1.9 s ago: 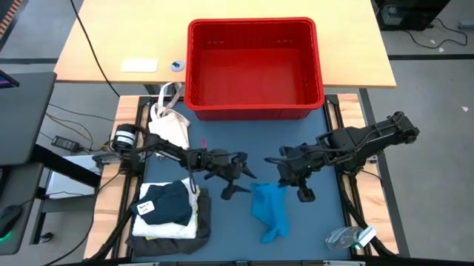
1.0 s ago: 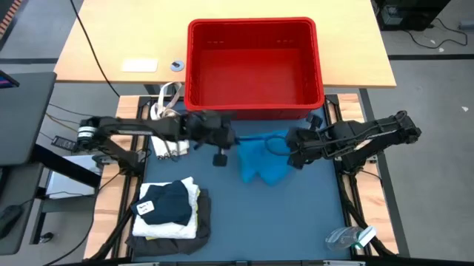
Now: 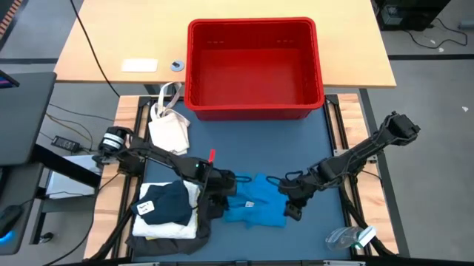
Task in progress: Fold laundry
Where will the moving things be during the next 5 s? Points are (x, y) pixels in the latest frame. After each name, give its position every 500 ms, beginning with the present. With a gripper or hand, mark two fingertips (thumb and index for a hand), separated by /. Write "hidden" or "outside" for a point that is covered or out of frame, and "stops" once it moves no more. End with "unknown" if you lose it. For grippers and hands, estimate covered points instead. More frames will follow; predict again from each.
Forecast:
bright blue garment: (254, 200) (255, 200) (255, 193) (256, 183) (256, 183) (255, 181) (253, 177) (253, 177) (253, 177) (267, 200) (267, 200)
robot's left gripper: (228, 208)/(228, 210) (226, 185)/(228, 190) (231, 173)/(234, 178) (230, 155)/(232, 160) (223, 149)/(226, 154) (233, 183)/(233, 185) (234, 168)/(234, 169) (251, 171)/(249, 180) (255, 188)/(255, 200) (247, 201)/(246, 212) (251, 219)/(246, 231)
robot's right gripper: (285, 216)/(286, 213) (276, 190)/(278, 188) (282, 183)/(283, 183) (283, 179)/(284, 179) (280, 183)/(282, 181) (269, 192)/(269, 192) (268, 193)/(269, 192) (286, 196)/(285, 192) (286, 193)/(285, 186) (269, 210)/(268, 206) (293, 231)/(284, 223)

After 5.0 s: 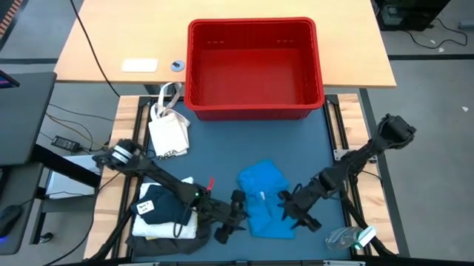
bright blue garment: (267, 200) (267, 199) (267, 195) (267, 182) (264, 167) (260, 166) (256, 166) (256, 164) (256, 162) (252, 147) (244, 111)
robot's left gripper: (250, 217)/(246, 229) (262, 226)/(257, 234) (261, 228)/(260, 228) (259, 200)/(259, 200) (243, 160)/(243, 160) (240, 150)/(241, 151) (231, 140)/(236, 145) (219, 152)/(224, 160) (213, 141)/(218, 148) (207, 128)/(212, 135) (193, 103)/(199, 109)
robot's right gripper: (291, 230)/(283, 222) (300, 237)/(290, 228) (293, 229)/(293, 229) (285, 202)/(285, 201) (268, 151)/(268, 150) (268, 157)/(270, 154) (260, 168)/(260, 160) (238, 177)/(239, 160) (244, 165)/(247, 156) (243, 146)/(244, 143) (228, 68)/(229, 66)

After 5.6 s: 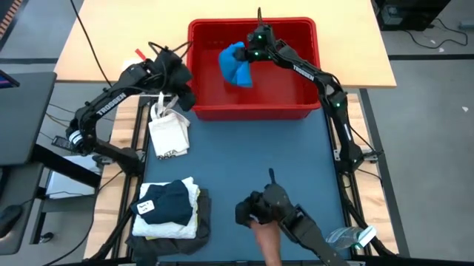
bright blue garment: (235, 65) (256, 74) (261, 78) (265, 82) stops
hand on the right: (250, 221)/(264, 209) (264, 223)/(280, 211) outside outside outside outside outside outside outside outside outside
robot's left gripper: (191, 90)/(196, 97) (194, 88)/(198, 94) (194, 87)/(198, 94) (180, 95)/(185, 101) (165, 143)/(164, 150) (164, 192)/(162, 202) (146, 191)/(145, 204) (154, 205)/(154, 216) (164, 204)/(164, 215) (154, 211)/(154, 222) (150, 203)/(150, 214)
robot's right gripper: (233, 54)/(235, 54) (247, 63)/(253, 65) (270, 55)/(280, 54) (241, 70)/(246, 68) (227, 120)/(227, 113) (227, 154)/(229, 145) (201, 192)/(207, 186) (211, 193)/(218, 191) (191, 204)/(198, 202) (182, 207)/(190, 204) (187, 207)/(195, 203)

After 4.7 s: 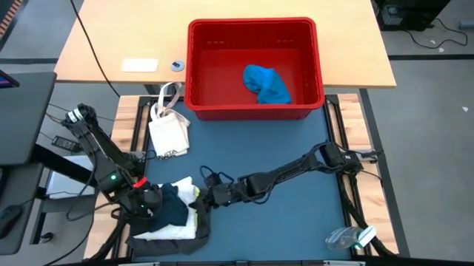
navy garment with white tag: (161, 207) (162, 206) (163, 205) (164, 205) (155, 211) (150, 211) (151, 214) (152, 214) (153, 215) (164, 212) (176, 209)
folded white garment: (167, 211) (167, 211) (167, 211) (167, 211) (158, 216) (155, 216) (156, 217) (157, 217) (157, 217) (168, 215) (179, 213)
folded yellow garment: (172, 214) (172, 214) (172, 214) (172, 214) (166, 216) (164, 216) (164, 216) (166, 217) (167, 217) (177, 215) (187, 213)
folded dark grey garment: (170, 223) (170, 223) (170, 223) (170, 223) (166, 226) (164, 227) (164, 227) (164, 227) (164, 227) (174, 224) (183, 221)
robot's left gripper: (151, 212)/(151, 223) (159, 197)/(159, 207) (172, 199)/(173, 207) (173, 200)/(173, 209) (166, 206)/(166, 214) (155, 202)/(156, 210) (150, 200)/(150, 209) (143, 207)/(144, 215) (135, 213)/(136, 221) (159, 217)/(160, 224) (166, 203)/(166, 211)
robot's right gripper: (189, 206)/(197, 201) (187, 204)/(194, 201) (191, 202)/(197, 201) (187, 198)/(193, 196) (166, 217)/(172, 215) (166, 212)/(167, 212) (165, 216)/(166, 215) (175, 218)/(182, 213) (184, 221)/(192, 217) (191, 223)/(198, 219) (214, 210)/(224, 205)

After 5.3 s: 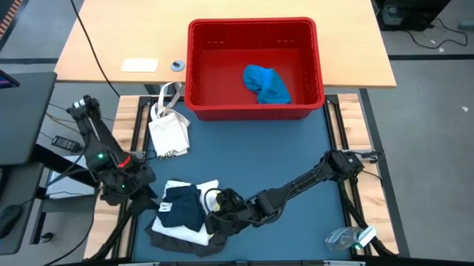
navy garment with white tag: (182, 208) (184, 207) (187, 206) (190, 204) (192, 202) (194, 199) (203, 153) (225, 88) (244, 41) (237, 69) (229, 84)
folded white garment: (186, 211) (186, 211) (187, 210) (188, 209) (189, 207) (189, 205) (199, 156) (224, 95) (244, 47) (235, 75) (227, 88)
hand on the left: outside outside outside outside outside outside outside outside outside (214, 243)/(200, 229) (206, 253)/(195, 238)
hand on the right: outside outside outside outside outside outside outside outside outside (273, 246)/(290, 235) (283, 252)/(302, 242)
robot's left gripper: (158, 198)/(160, 208) (165, 207)/(168, 218) (174, 207)/(174, 215) (182, 202)/(183, 206) (184, 205)/(183, 205) (188, 197)/(187, 198) (197, 151)/(197, 152) (217, 89)/(218, 89) (234, 43)/(234, 43) (227, 77)/(229, 77) (213, 74)/(221, 75)
robot's right gripper: (203, 220)/(214, 215) (205, 221)/(217, 218) (201, 209)/(213, 209) (197, 210)/(203, 210) (198, 209)/(199, 208) (200, 204)/(200, 204) (216, 162)/(216, 162) (234, 96)/(234, 96) (258, 46)/(258, 46) (249, 77)/(253, 79) (258, 68)/(266, 71)

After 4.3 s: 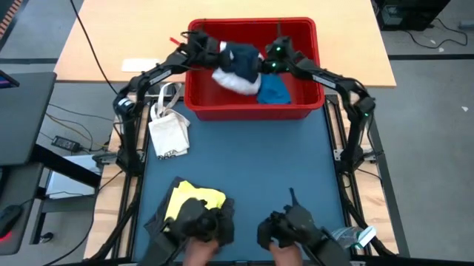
navy garment with white tag: (240, 61) (233, 83) (224, 86) (216, 83) stops
folded white garment: (238, 68) (230, 86) (221, 89) (217, 89) stops
folded yellow garment: (193, 211) (193, 211) (193, 211) (193, 211) (193, 211) (193, 211) (193, 211) (197, 212) (203, 214) (207, 215) (208, 217)
folded dark grey garment: (190, 219) (190, 219) (190, 219) (190, 219) (190, 219) (190, 219) (190, 219) (193, 220) (197, 221) (201, 223) (202, 224)
hand on the left: (218, 239)/(204, 228) (207, 248)/(196, 232) (205, 261)/(193, 246) (205, 249)/(194, 235) outside outside outside outside outside outside outside
hand on the right: (270, 244)/(285, 233) (279, 248)/(298, 237) (290, 259)/(310, 248) outside outside outside outside outside outside outside outside
robot's left gripper: (235, 61)/(235, 61) (219, 81)/(226, 81) (217, 68)/(225, 72) (214, 84)/(221, 88) (202, 61)/(209, 65) (198, 124)/(203, 131) (176, 186)/(182, 193) (162, 192)/(174, 202) (176, 195)/(184, 205) (189, 200)/(191, 203) (187, 202)/(189, 206)
robot's right gripper: (249, 66)/(250, 66) (254, 76)/(262, 79) (261, 63)/(269, 66) (256, 70)/(264, 72) (243, 90)/(250, 89) (240, 120)/(245, 113) (229, 170)/(232, 161) (217, 198)/(223, 193) (234, 211)/(243, 208) (224, 231)/(235, 229) (240, 228)/(252, 226)

